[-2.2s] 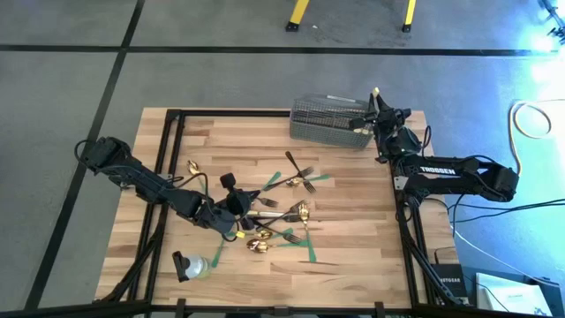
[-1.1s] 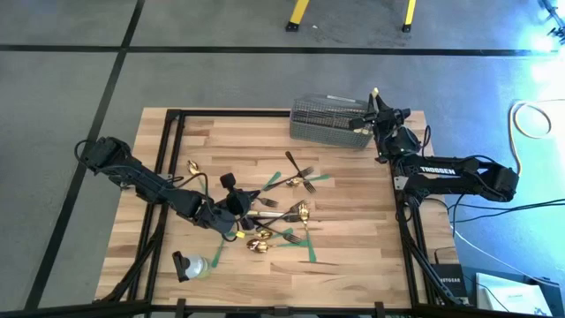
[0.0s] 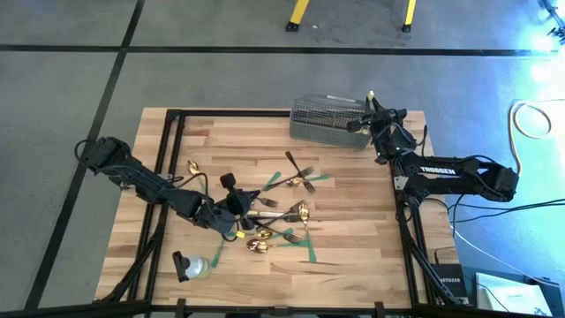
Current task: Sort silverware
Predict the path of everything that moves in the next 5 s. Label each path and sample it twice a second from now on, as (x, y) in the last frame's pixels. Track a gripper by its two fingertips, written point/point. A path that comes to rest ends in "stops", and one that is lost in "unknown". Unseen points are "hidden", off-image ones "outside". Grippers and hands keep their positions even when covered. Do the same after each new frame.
gold knife: (365, 111) (362, 116) (359, 119) (357, 123) stops
robot's left gripper: (260, 190)/(260, 190) (260, 190)/(260, 190) (260, 191)/(260, 191) (260, 191)/(260, 191) (253, 203)/(253, 203) (244, 209)/(244, 215) (239, 209)/(239, 216) (236, 207)/(236, 214) (238, 209)/(237, 215) (237, 209)/(237, 215) (241, 209)/(241, 215)
robot's right gripper: (367, 97)/(371, 96) (364, 102)/(367, 101) (361, 107)/(365, 106) (356, 109)/(364, 106) (360, 104)/(368, 102) (353, 108)/(359, 103) (349, 112)/(355, 106) stops

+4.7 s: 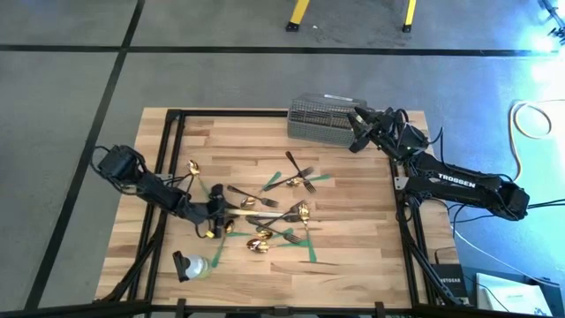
gold knife: (255, 213) (256, 212) (257, 212) (264, 215) (275, 217) (291, 223) (301, 227) (305, 227) (305, 225) stops
robot's left gripper: (239, 210)/(239, 216) (241, 210)/(241, 214) (243, 211)/(243, 214) (249, 213)/(249, 216) (260, 215)/(260, 218) (273, 218)/(273, 222) (289, 221)/(288, 225) (292, 215)/(290, 217) stops
robot's right gripper: (348, 114)/(354, 108) (347, 114)/(353, 109) (347, 114)/(353, 109) (352, 112)/(356, 106) (343, 133)/(345, 122) (322, 173)/(321, 161) (304, 205)/(302, 196) (298, 214)/(297, 207) (298, 223)/(298, 215) (295, 227)/(294, 219) (294, 227)/(294, 219)

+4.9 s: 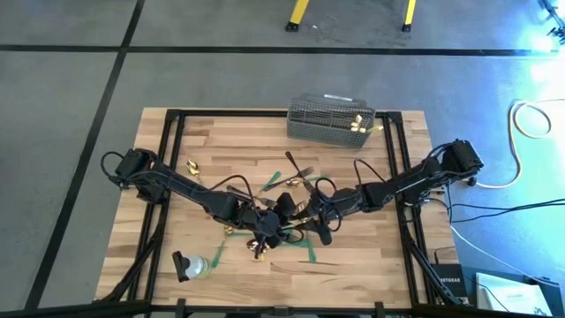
gold knife: (305, 223) (305, 223) (304, 223) (303, 223) (308, 216) (330, 180) (361, 138) (377, 113) (374, 103) (370, 96) (365, 105)
robot's left gripper: (295, 216)/(293, 219) (295, 216)/(293, 218) (295, 216)/(293, 218) (297, 208)/(291, 215) (284, 205)/(279, 216) (273, 208)/(270, 221) (268, 206)/(268, 219) stops
robot's right gripper: (295, 227)/(294, 219) (294, 225)/(294, 219) (294, 223)/(294, 222) (294, 223)/(294, 223) (301, 215)/(301, 215) (328, 178)/(328, 178) (358, 131)/(358, 131) (382, 108)/(382, 108) (377, 94)/(377, 94) (372, 88)/(372, 88) (367, 89)/(367, 89)

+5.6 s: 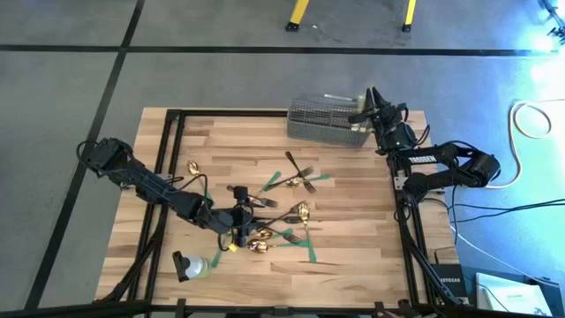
black fork: (253, 196) (253, 196) (253, 196) (253, 196) (253, 196) (253, 196) (253, 196) (253, 196) (255, 201) (260, 203) (263, 204)
robot's left gripper: (265, 207)/(265, 221) (265, 207)/(265, 221) (261, 203)/(261, 217) (260, 191)/(260, 204) (260, 192)/(259, 203) (260, 196)/(259, 202) (259, 194)/(258, 198) (257, 199)/(257, 200) (260, 203)/(260, 203) (263, 201)/(263, 201) (274, 213)/(274, 213)
robot's right gripper: (369, 89)/(372, 88) (364, 90)/(367, 89) (347, 90)/(349, 87) (314, 137)/(314, 133) (305, 156)/(304, 152) (305, 156)/(304, 152) (305, 156)/(304, 152) (305, 157)/(304, 153) (309, 178)/(307, 175) (300, 178)/(299, 175) (294, 179)/(294, 176)

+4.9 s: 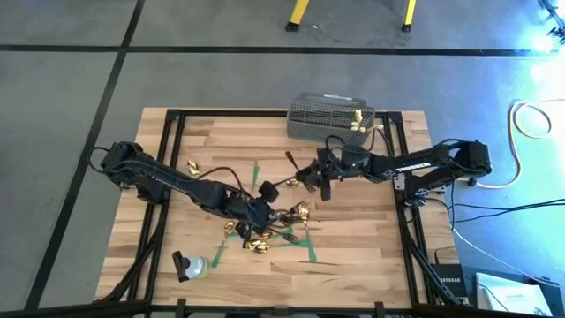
black fork: (263, 205) (261, 200) (261, 197) (264, 198) (266, 200) (266, 200) (267, 201) (267, 202) (267, 201) (270, 181) (285, 140)
robot's left gripper: (273, 211)/(273, 211) (272, 210)/(272, 210) (270, 207)/(270, 207) (272, 209)/(272, 209) (274, 212)/(274, 212) (275, 211)/(275, 211) (273, 211)/(273, 211) (273, 209)/(273, 209) (271, 200)/(271, 200) (248, 189)/(248, 189) (249, 203)/(249, 203)
robot's right gripper: (295, 178)/(295, 175) (280, 181)/(280, 175) (263, 184)/(265, 175) (261, 185)/(263, 175) (257, 184)/(260, 174) (256, 184)/(260, 175) (252, 189)/(255, 182) (253, 188)/(254, 188) (254, 187)/(254, 187) (260, 167)/(260, 167) (282, 121)/(282, 121)

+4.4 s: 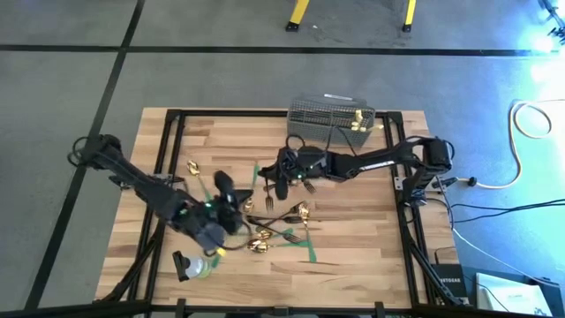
black fork: (267, 189) (281, 148) (300, 106) (299, 102) (297, 106) (297, 113) (297, 115) stops
robot's left gripper: (252, 189)/(252, 189) (248, 201)/(248, 201) (248, 209)/(248, 209) stops
robot's right gripper: (258, 173)/(258, 173) (277, 130)/(277, 130) (301, 88)/(301, 88) (305, 78)/(305, 78) (290, 86)/(290, 86) (290, 99)/(290, 99) (291, 100)/(291, 100) (293, 99)/(293, 99) (293, 96)/(293, 96) (294, 100)/(294, 100) (292, 104)/(292, 104)

